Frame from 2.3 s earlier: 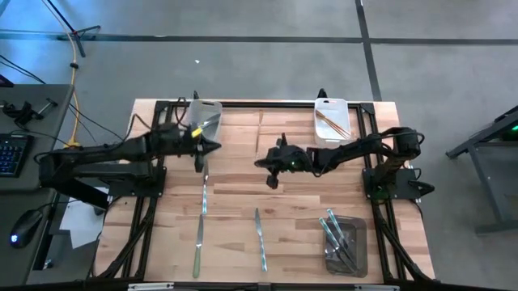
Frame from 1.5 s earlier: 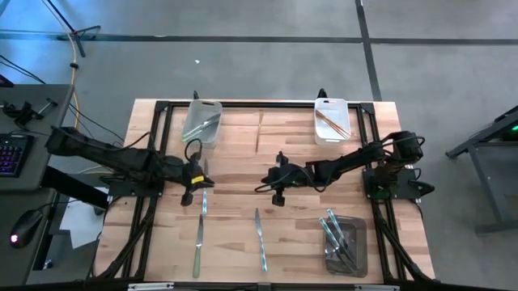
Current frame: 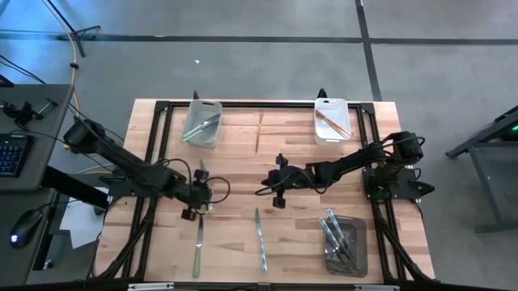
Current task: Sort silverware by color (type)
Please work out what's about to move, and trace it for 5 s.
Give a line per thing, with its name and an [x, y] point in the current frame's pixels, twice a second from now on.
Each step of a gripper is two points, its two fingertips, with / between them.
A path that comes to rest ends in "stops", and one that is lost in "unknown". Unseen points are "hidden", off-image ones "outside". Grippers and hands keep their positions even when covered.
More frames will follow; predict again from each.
blue-handled knife: [206, 187] [206, 187] [210, 201] [213, 200] [213, 191] [215, 193] [219, 190] [230, 180] [235, 174] [236, 169] [238, 168]
robot's left gripper: [210, 195]/[209, 201] [210, 196]/[207, 203] [210, 196]/[206, 202] [219, 196]/[219, 196] [224, 196]/[224, 198] [228, 194]/[226, 202] [230, 190]/[230, 192] [253, 180]/[253, 182] [251, 176]/[251, 179] [251, 167]/[251, 170] [251, 162]/[251, 168]
robot's right gripper: [261, 184]/[261, 184] [261, 184]/[261, 184] [262, 186]/[262, 186] [262, 186]/[262, 186] [260, 188]/[260, 184] [260, 189]/[260, 183] [261, 189]/[262, 184] [253, 189]/[255, 180] [247, 187]/[251, 174] [242, 177]/[246, 164] [243, 168]/[243, 166]

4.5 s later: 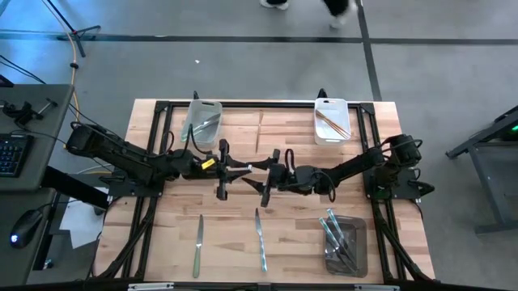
blue-handled knife: [236, 169] [238, 168] [282, 168] [319, 202] [337, 223] [338, 231] [335, 241] stops
robot's left gripper: [251, 167]/[251, 170] [251, 162]/[251, 168] [250, 155]/[252, 166] [251, 160]/[252, 165] [251, 162]/[251, 164] [251, 162]/[251, 164] [251, 165]/[251, 166] [250, 183]/[250, 185] [232, 212]/[232, 213] [210, 227]/[210, 227] [209, 228]/[209, 228]
robot's right gripper: [242, 177]/[246, 164] [243, 168]/[243, 166] [269, 163]/[269, 163] [309, 194]/[310, 193] [328, 216]/[328, 216] [334, 219]/[335, 219] [335, 224]/[339, 220] [314, 219]/[314, 218] [281, 198]/[281, 197] [280, 192]/[280, 192] [281, 187]/[281, 187]

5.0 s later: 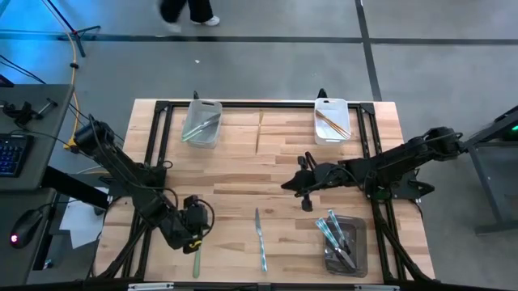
wooden chopstick: [259, 133] [259, 133] [259, 133] [259, 133] [260, 132] [265, 131] [268, 129] [274, 127] [288, 123] [311, 120] [331, 123]
robot's left gripper: [209, 228]/[209, 228] [220, 226]/[220, 226] [221, 221]/[221, 221] [221, 219]/[221, 219] stops
robot's right gripper: [281, 187]/[281, 187] [269, 170]/[270, 164] [258, 151]/[258, 145] [257, 147]/[257, 146] [266, 145]/[267, 144] [270, 139]/[272, 132] [276, 143]/[277, 140] [281, 146]/[281, 146] [292, 140]/[292, 140] [322, 128]/[322, 128] [351, 135]/[351, 135]

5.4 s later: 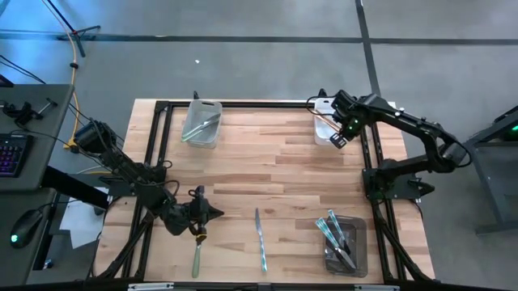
green-handled knife: [198, 247] [198, 247] [198, 247] [198, 247] [198, 247] [198, 247] [198, 247] [197, 245] [197, 235] [201, 213] [204, 192]
robot's left gripper: [224, 214]/[224, 214] [224, 214]/[224, 214] [224, 213]/[224, 213] [224, 220]/[224, 220] [209, 235]/[209, 237] [195, 244]/[197, 251] [196, 247]/[201, 255] [190, 241]/[193, 245] [192, 234]/[193, 236] [202, 205]/[203, 206] [200, 174]/[200, 175]
robot's right gripper: [345, 137]/[345, 137] [351, 139]/[351, 139] [344, 133]/[344, 133] [339, 128]/[342, 125] [314, 141]/[314, 140] [305, 150]/[305, 150] [305, 153]/[305, 152] stops

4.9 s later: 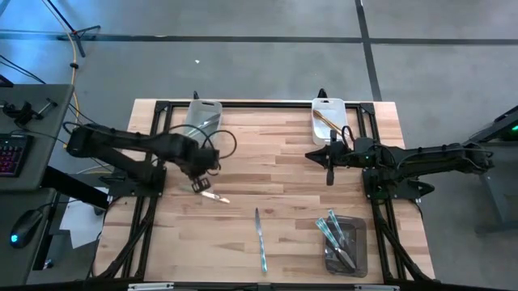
green-handled knife: [204, 192] [204, 192] [205, 192] [206, 190] [210, 187] [211, 187] [211, 187] [211, 183] [207, 178] stops
robot's left gripper: [200, 172]/[200, 172] [203, 187]/[203, 192] [199, 187]/[199, 194] [201, 189]/[201, 192] [208, 188]/[208, 188] [208, 181]/[208, 182] [207, 182]/[208, 188] [208, 183]/[208, 184] [207, 173]/[207, 174] [201, 176]/[202, 179] [201, 172]/[202, 180]
robot's right gripper: [305, 156]/[305, 156] [305, 156]/[305, 156] [305, 156]/[305, 156] [305, 156]/[305, 156] [305, 156]/[305, 156] [305, 157]/[305, 157] [304, 157]/[304, 157] [304, 157]/[304, 157] [304, 157]/[304, 157] [303, 158]/[303, 158] [288, 164]/[288, 164]

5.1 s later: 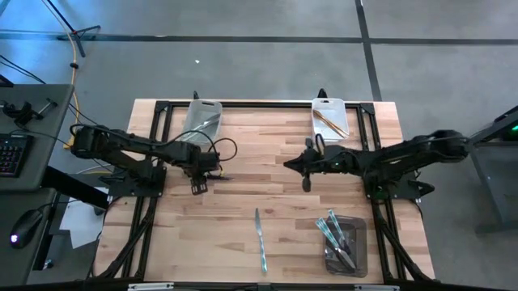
green-handled knife: [206, 176] [207, 176] [207, 176] [208, 176] [213, 172] [208, 149] [204, 128] [204, 125] [203, 125] stops
robot's left gripper: [200, 172]/[202, 179] [187, 168]/[188, 176] [187, 168]/[186, 176] [188, 170]/[187, 174] [192, 168]/[191, 171] [186, 159]/[186, 162] [181, 140]/[182, 142] [183, 139]/[184, 140] [184, 139]/[186, 141] [186, 133]/[188, 134] [181, 139]/[183, 141]

